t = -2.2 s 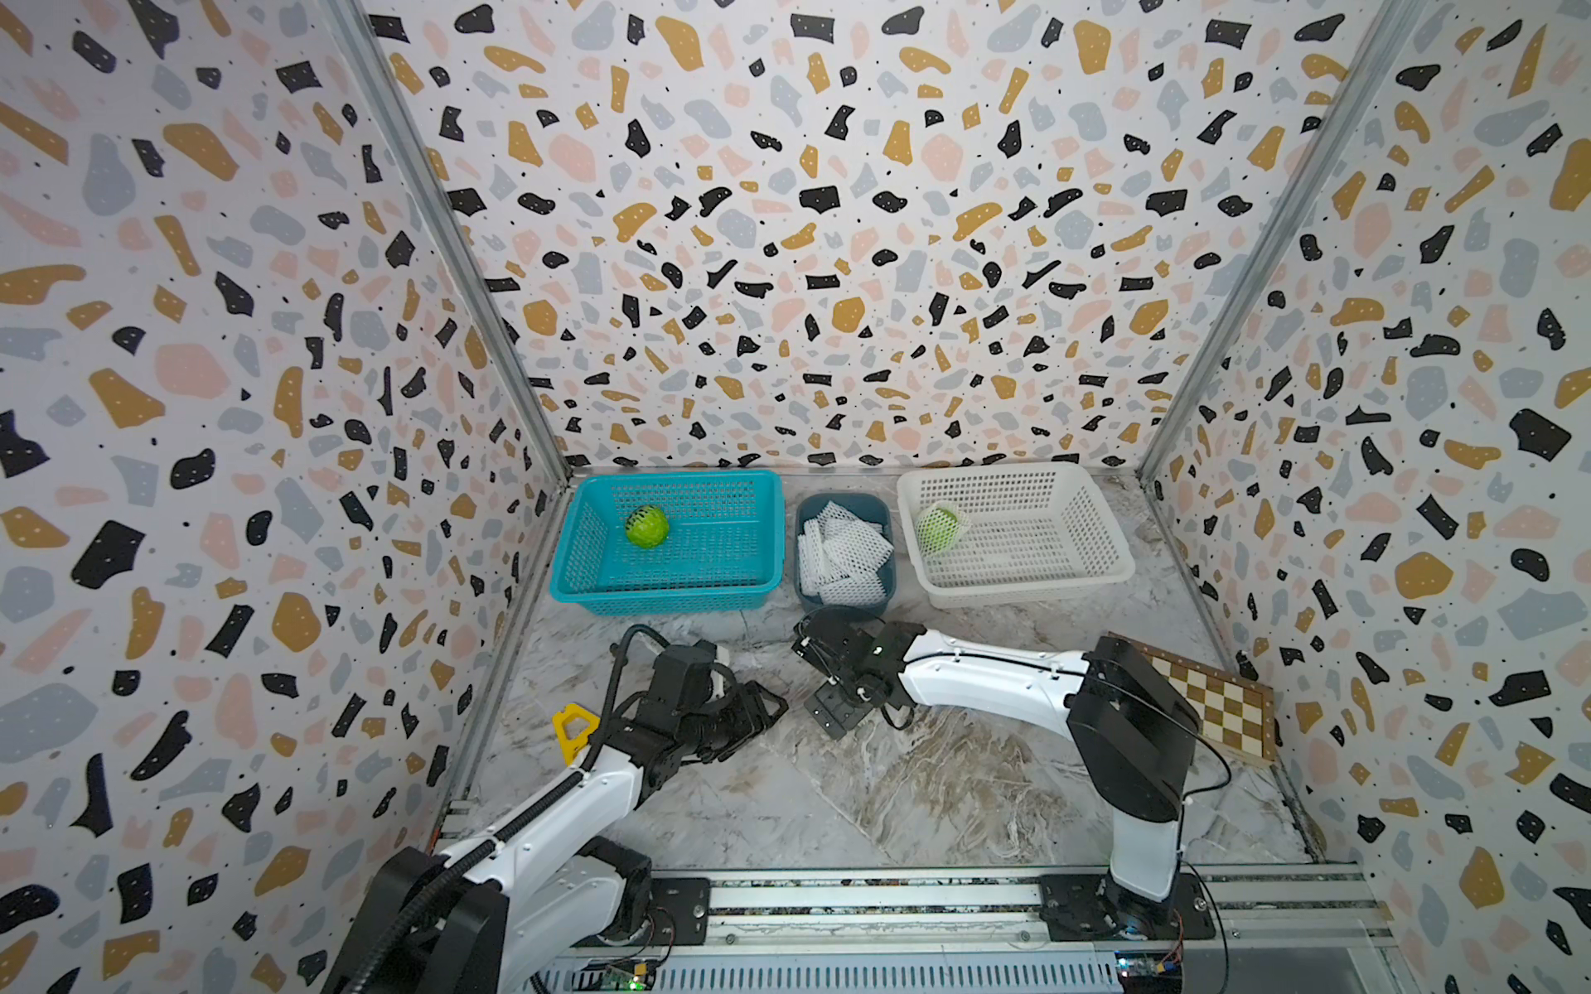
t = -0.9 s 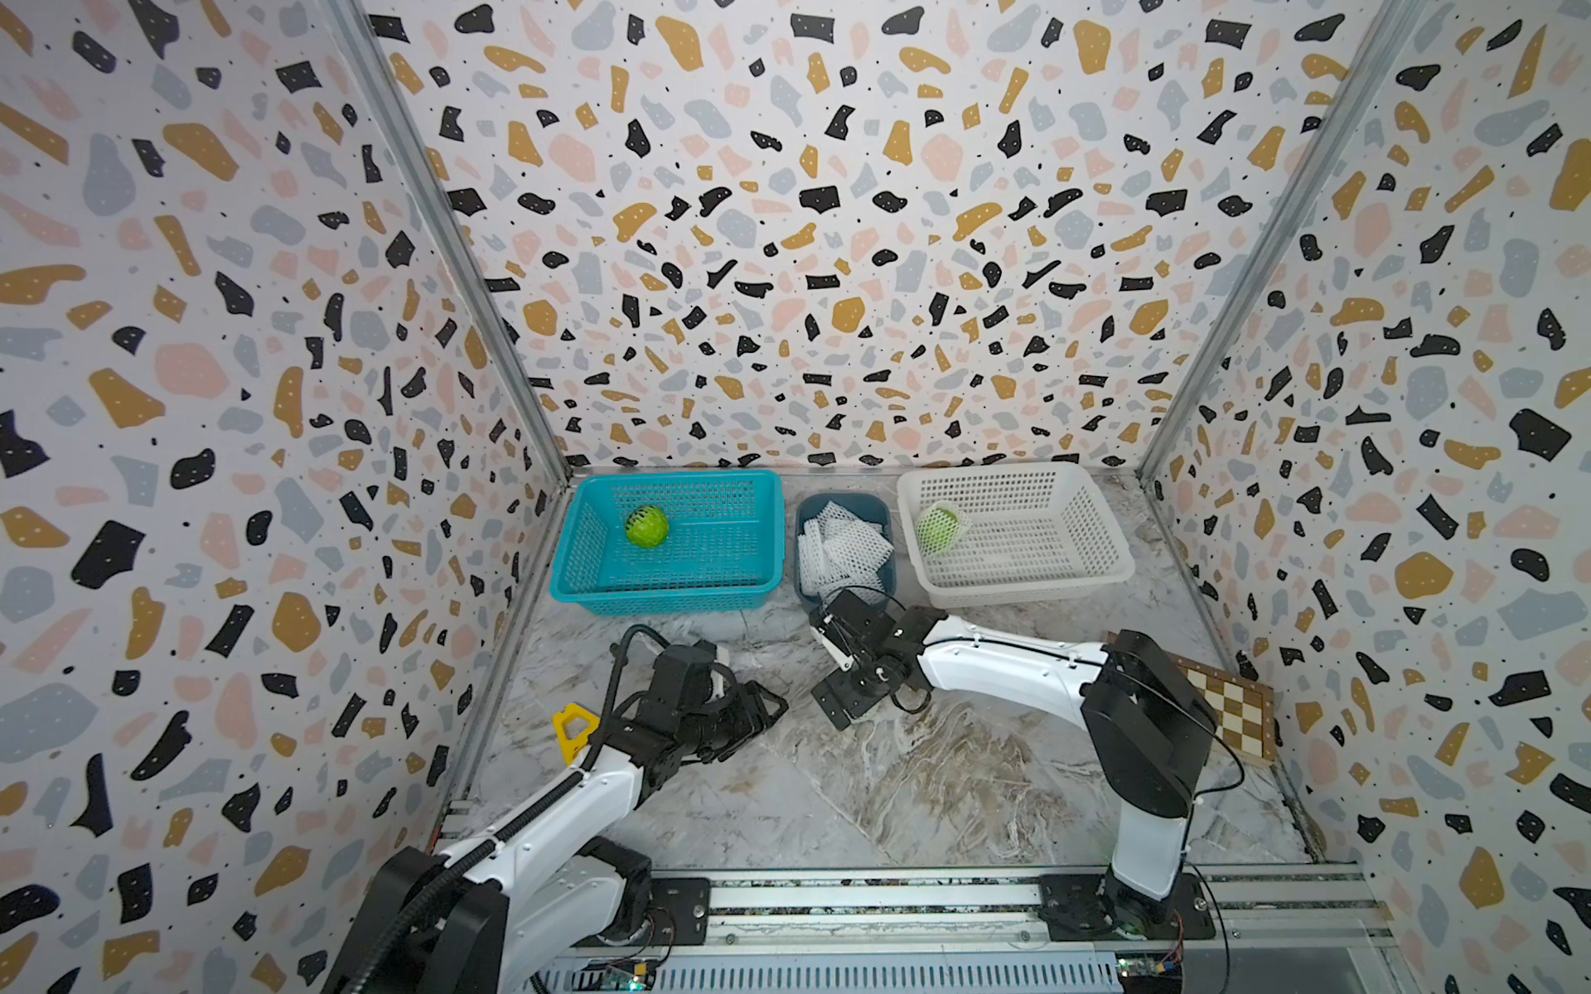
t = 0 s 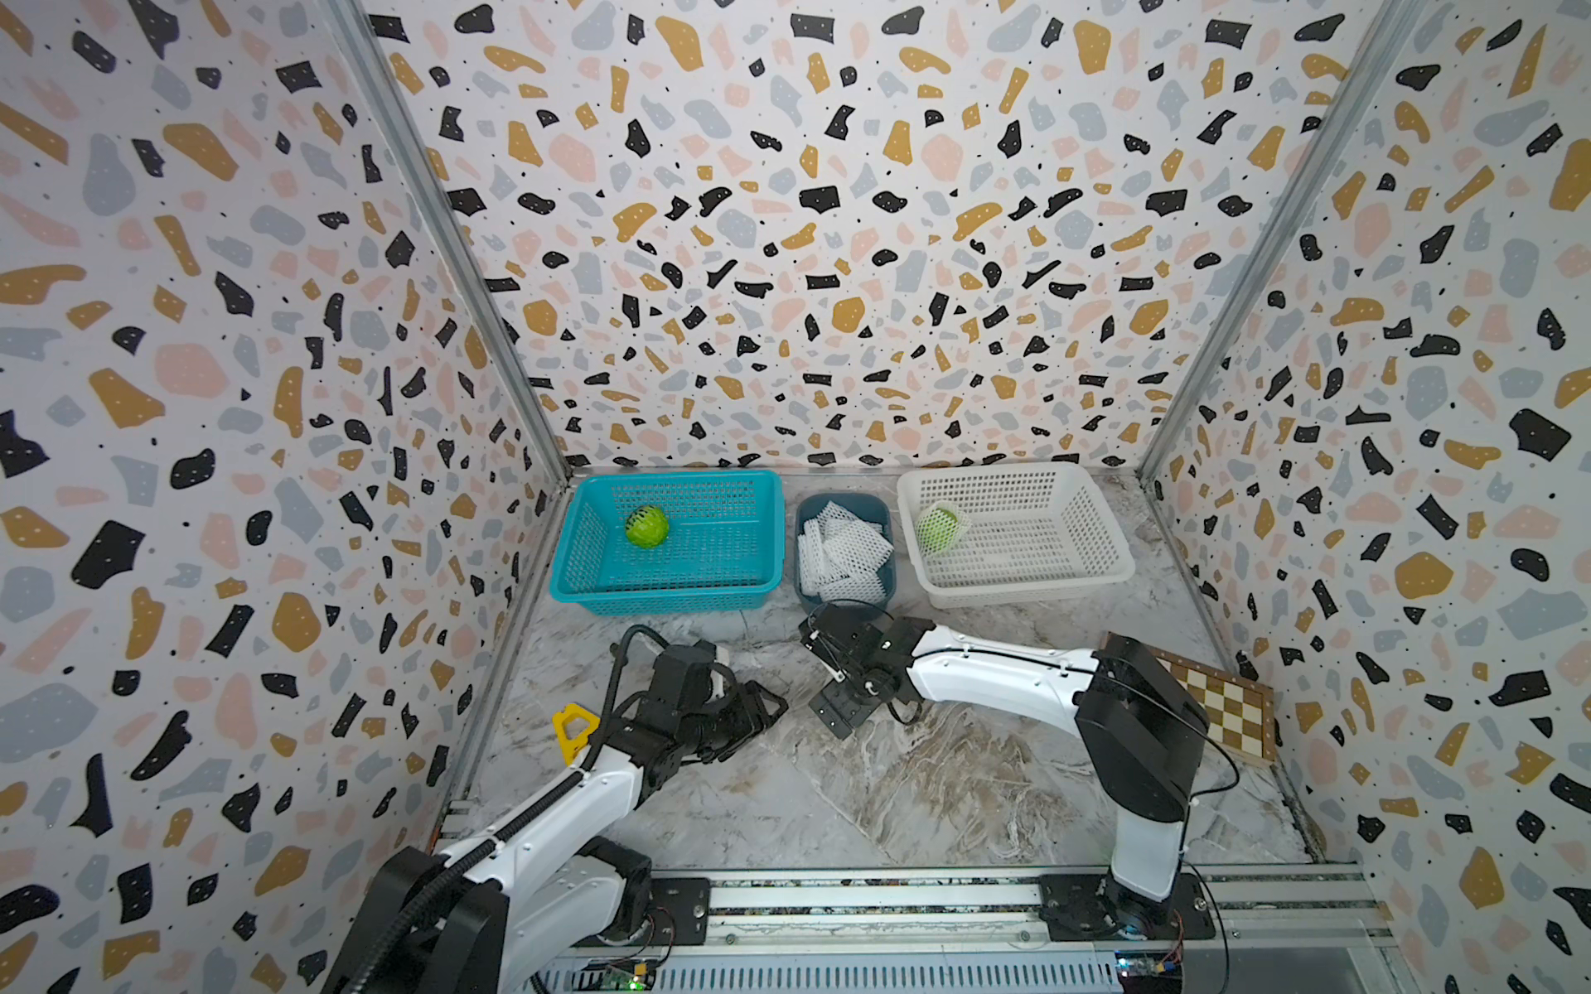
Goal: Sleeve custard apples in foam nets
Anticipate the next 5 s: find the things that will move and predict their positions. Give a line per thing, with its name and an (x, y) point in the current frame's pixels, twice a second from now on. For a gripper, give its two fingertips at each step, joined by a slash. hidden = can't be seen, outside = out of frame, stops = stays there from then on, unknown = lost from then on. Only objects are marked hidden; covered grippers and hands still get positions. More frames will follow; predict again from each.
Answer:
custard apple in foam net: hidden hidden hidden hidden (873, 650) (887, 640) (931, 582) (978, 520) stops
robot's left gripper: (758, 726)/(786, 706) (758, 726)/(786, 706) (758, 727)/(786, 707) (758, 726)/(785, 706) (762, 691)/(790, 675) (777, 671)/(805, 659) (791, 672)/(819, 662) (792, 671)/(824, 661) (782, 672)/(817, 660) stops
robot's right gripper: (830, 713)/(875, 669) (832, 714)/(871, 674) (837, 716)/(875, 679) (843, 717)/(882, 684) (847, 678)/(881, 644) (857, 686)/(880, 640) (902, 597)/(936, 575) (972, 512)/(1012, 523) (985, 494)/(1020, 512) (973, 513)/(1007, 531) (970, 514)/(1011, 535)

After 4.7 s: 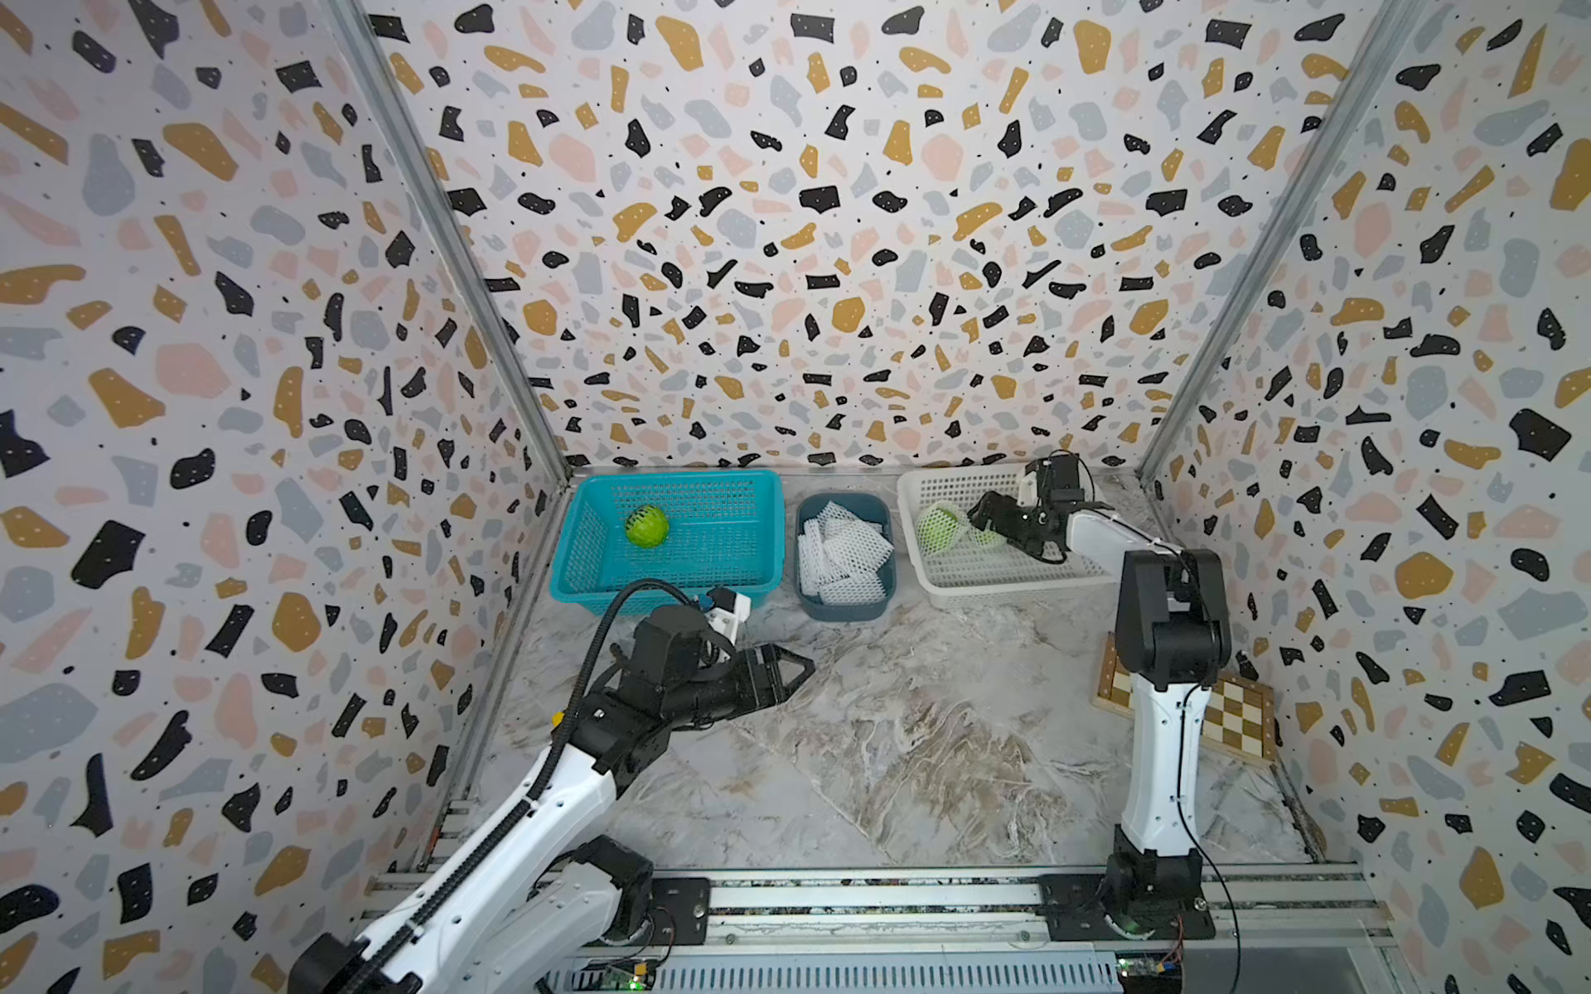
bare green custard apple: (646, 524) (646, 524) (646, 524) (646, 524) hidden hidden (646, 524) (646, 524) (656, 523) (675, 520) (694, 517)
robot's left gripper: (778, 680)/(813, 668) (777, 681)/(813, 668) (751, 658)/(795, 639) (707, 630)/(761, 605) (662, 580)/(718, 553) (623, 549)/(676, 521) (615, 528)/(664, 502) (629, 539)/(672, 513) (636, 539)/(669, 519) (642, 522)/(674, 497) (683, 533)/(711, 502)
robot's right gripper: (968, 514)/(1006, 535) (979, 495)/(1023, 516) (973, 502)/(1024, 518) (907, 607)/(958, 603) (888, 651)/(932, 627) (880, 695)/(922, 664) (883, 694)/(928, 665) (883, 695)/(928, 667) (881, 697)/(927, 670) (886, 691)/(931, 662) (887, 684)/(931, 653)

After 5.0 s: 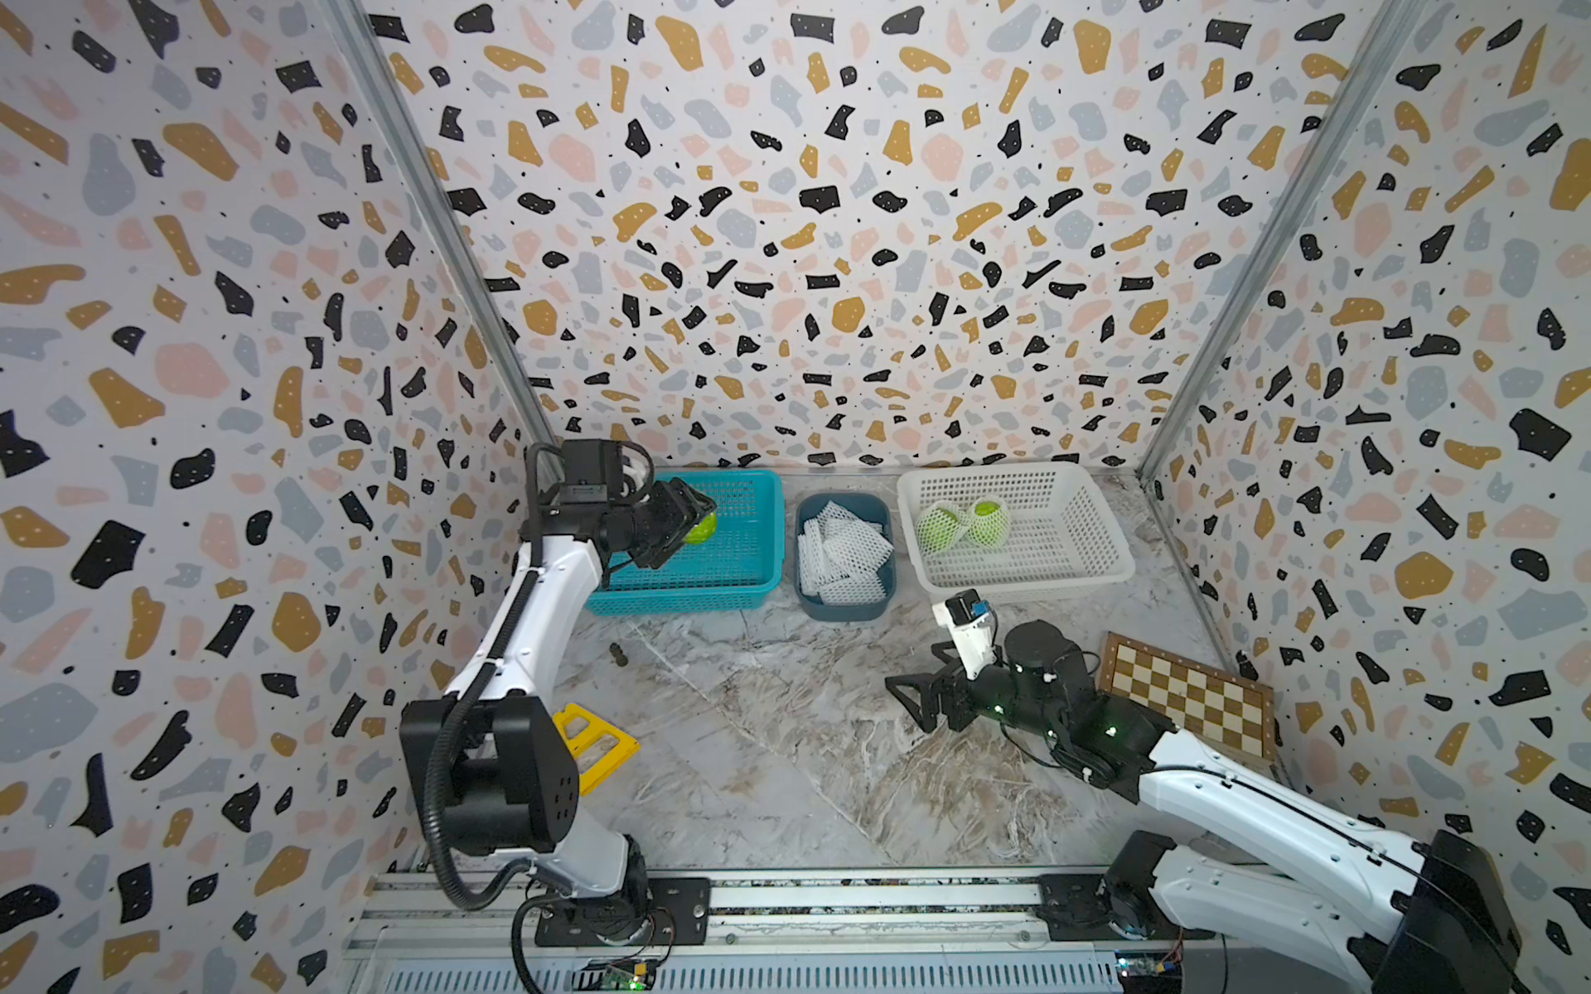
bare green custard apple: (696, 519) (779, 590) (832, 622) (853, 627) (865, 629) (867, 634) (899, 635) (919, 655) (917, 673) hidden (892, 673)
robot's left gripper: (688, 537)/(715, 506) (775, 610)/(796, 578) (828, 635)/(848, 603) (853, 642)/(872, 610) (862, 652)/(882, 622) (861, 654)/(884, 618) (799, 653)/(834, 616) (756, 696)/(800, 663) (746, 705)/(790, 672) stops
robot's right gripper: (887, 683)/(931, 652) (872, 654)/(910, 614) (857, 682)/(890, 632) (844, 665)/(882, 614) (838, 645)/(873, 599) (839, 644)/(862, 607) (872, 636)/(900, 612) (905, 675)/(937, 668) (885, 695)/(922, 678) stops

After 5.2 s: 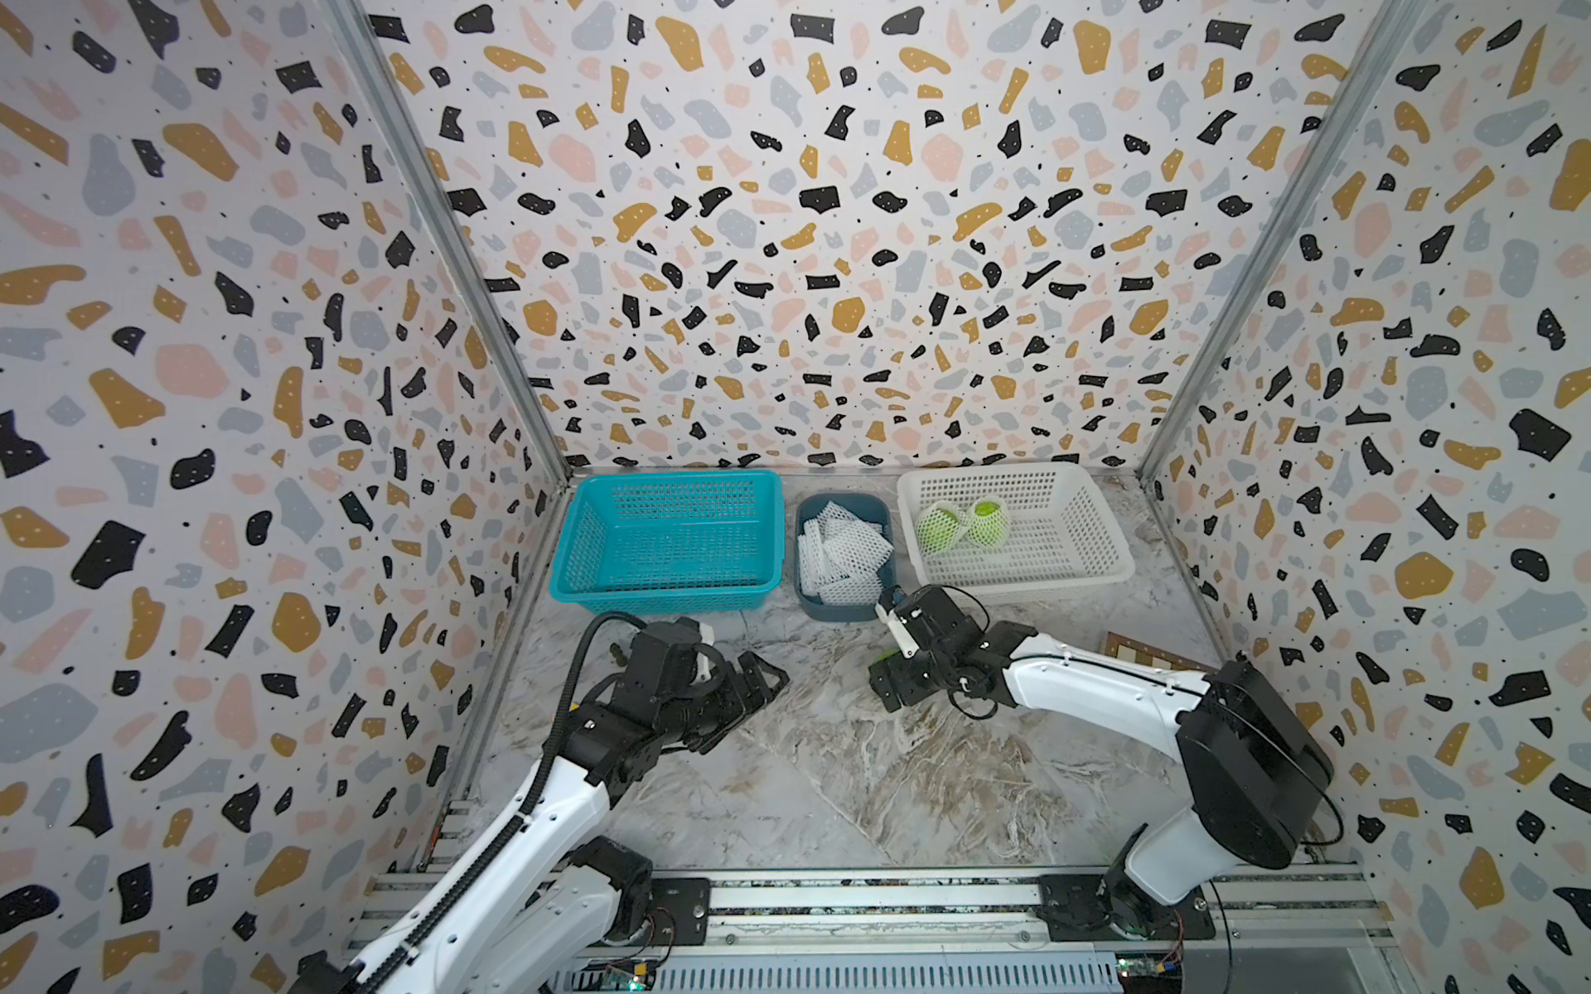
white foam net: (833, 542) (833, 542) (833, 542) (830, 552) (828, 557) (823, 554) (823, 552) (850, 583) (875, 662) (875, 733) (873, 734)
robot's left gripper: (742, 712)/(785, 678) (756, 683)/(789, 660) (804, 600)/(837, 584) (817, 556)/(847, 548) (818, 551)/(829, 550) (817, 547)/(818, 547) (811, 518)/(813, 518) (833, 561)/(834, 561) (864, 646)/(865, 647) (843, 673)/(857, 682) (812, 730)/(832, 732)
robot's right gripper: (872, 684)/(921, 658) (901, 663)/(944, 642) (933, 682)/(970, 665) (935, 688)/(971, 672) (936, 691)/(973, 674) (935, 692)/(972, 676) (934, 693)/(971, 677) (940, 649)/(978, 635) (926, 649)/(952, 627) (917, 668)/(940, 644) (906, 735)/(932, 718)

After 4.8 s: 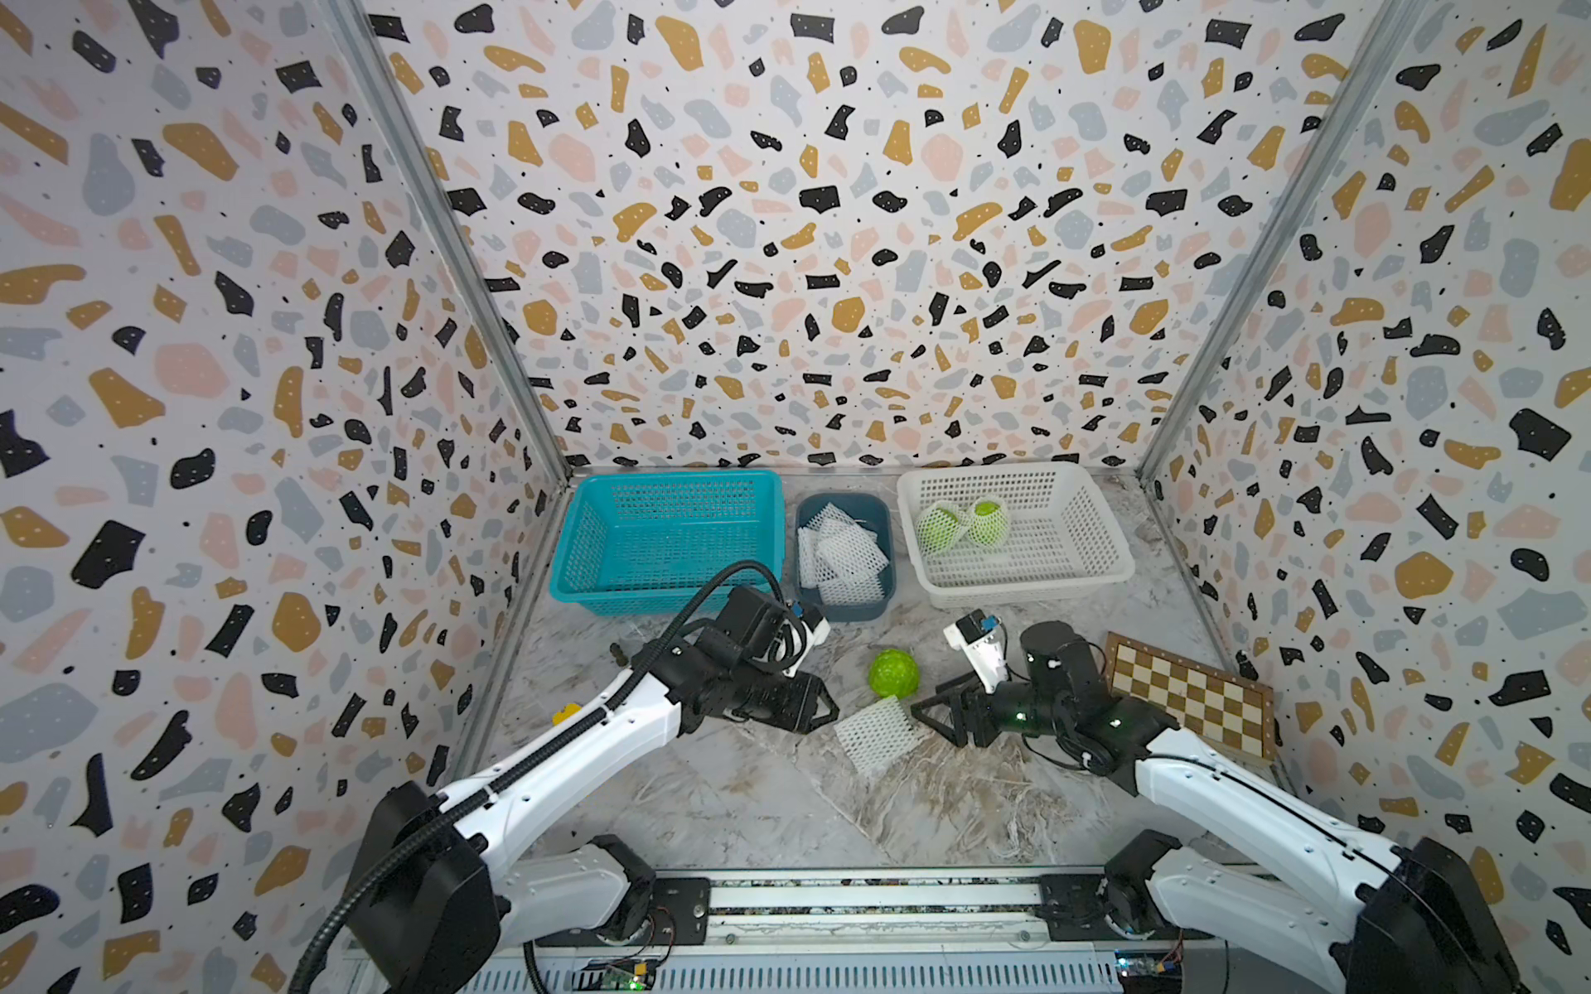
white foam net: (875, 733) (869, 735) (863, 737) (858, 738) (852, 738) (845, 738) stops
robot's left gripper: (818, 710)/(837, 716) (813, 723)/(836, 724) (812, 724)/(835, 724) (810, 722)/(834, 721) (802, 733)/(826, 732) (800, 733)/(825, 731) (788, 746)/(821, 742) (802, 735)/(834, 730) (815, 731)/(830, 729) (804, 742)/(827, 738) (822, 734)/(829, 732)
robot's right gripper: (912, 712)/(936, 694) (900, 732)/(923, 718) (894, 737)/(911, 727) (885, 733)/(890, 730) (879, 740)/(894, 731) (875, 737)/(876, 736) (868, 726)/(869, 725) stops

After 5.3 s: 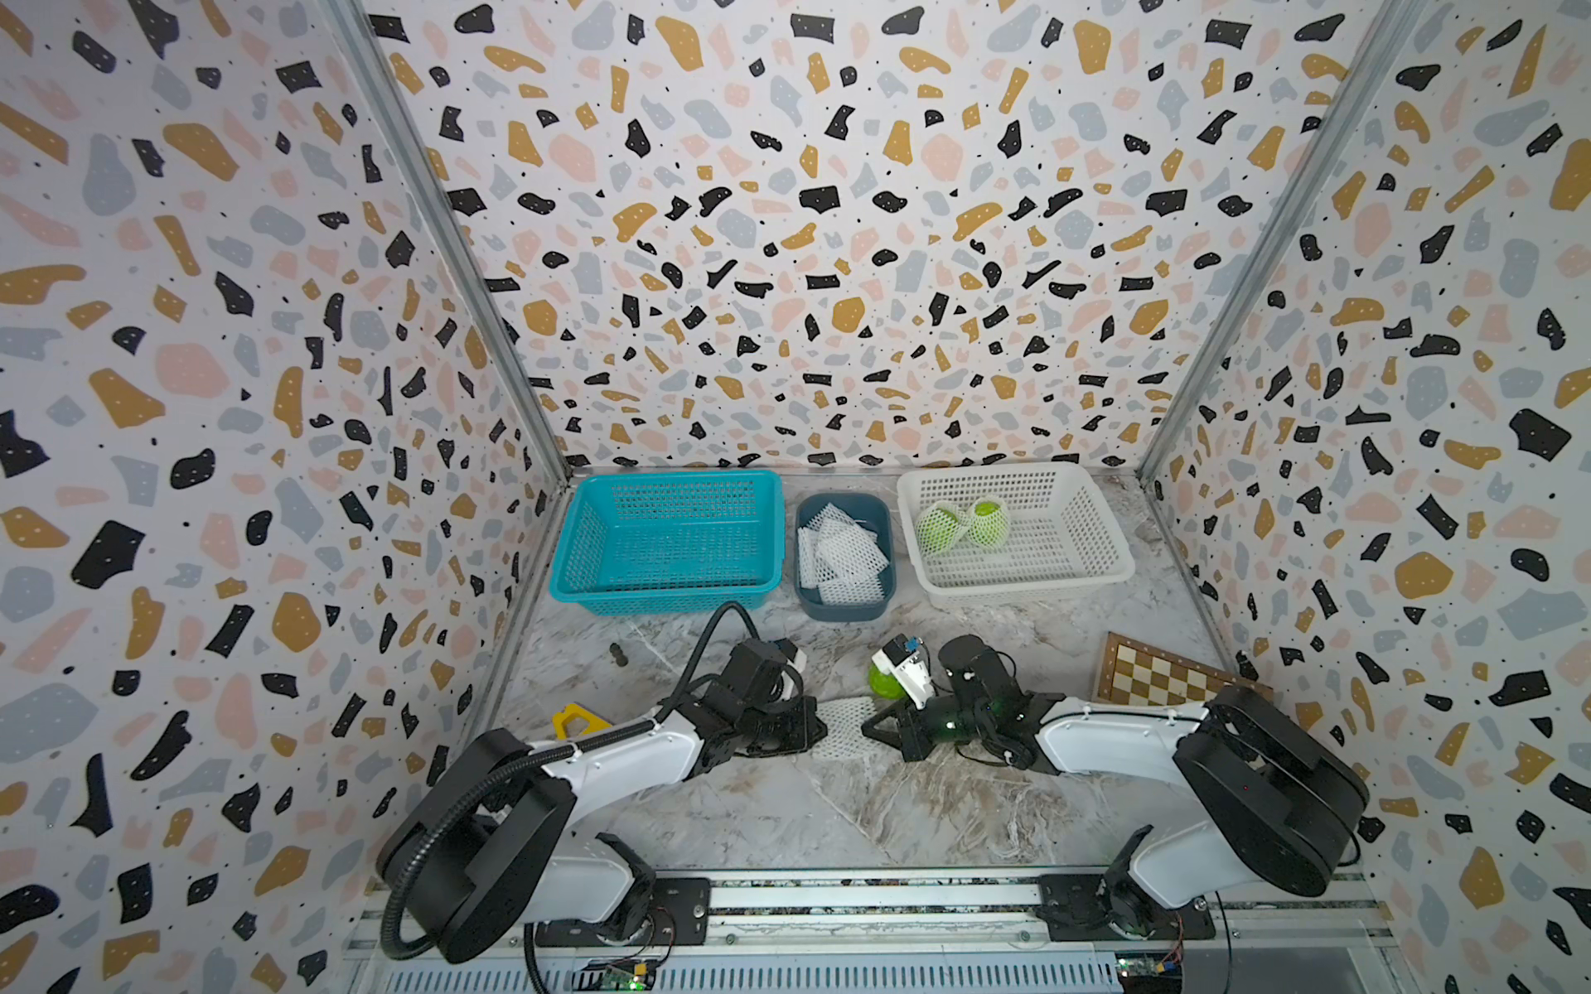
white foam net: (838, 731) (836, 731) (835, 733) (837, 725) (844, 697) (855, 678) (864, 673) stops
robot's left gripper: (825, 733)/(827, 733) (823, 737)/(825, 736) (824, 736)/(825, 736) (820, 716)/(822, 716) (830, 683)/(831, 683) (839, 664)/(840, 665) (844, 664)/(845, 664) (831, 665)/(848, 666) (835, 674)/(853, 674) (849, 677)/(858, 676) (851, 676)/(860, 676)
robot's right gripper: (863, 732)/(864, 731) (857, 735)/(868, 725) (856, 741)/(870, 730) (861, 720)/(876, 708) (886, 694)/(899, 681) (886, 698)/(893, 687) stops

